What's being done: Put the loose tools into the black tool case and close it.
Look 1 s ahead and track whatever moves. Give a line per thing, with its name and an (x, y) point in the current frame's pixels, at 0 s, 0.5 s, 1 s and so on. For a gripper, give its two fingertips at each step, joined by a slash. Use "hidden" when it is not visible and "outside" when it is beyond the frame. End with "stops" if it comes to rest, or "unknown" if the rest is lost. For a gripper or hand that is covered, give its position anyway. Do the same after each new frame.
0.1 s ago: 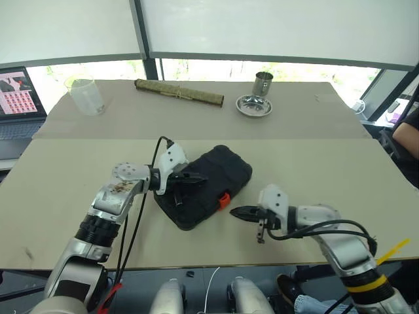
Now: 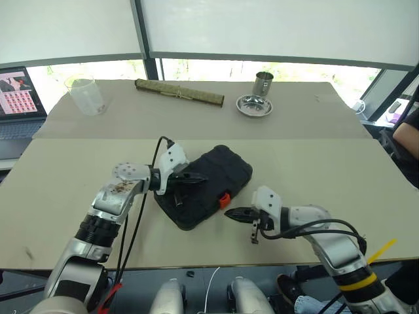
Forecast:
left gripper: (208, 179)/(207, 177) (204, 182)/(202, 178) (200, 185)/(197, 178)
right gripper: (224, 214)/(225, 212) (226, 211)/(227, 208) (229, 208)/(230, 204)

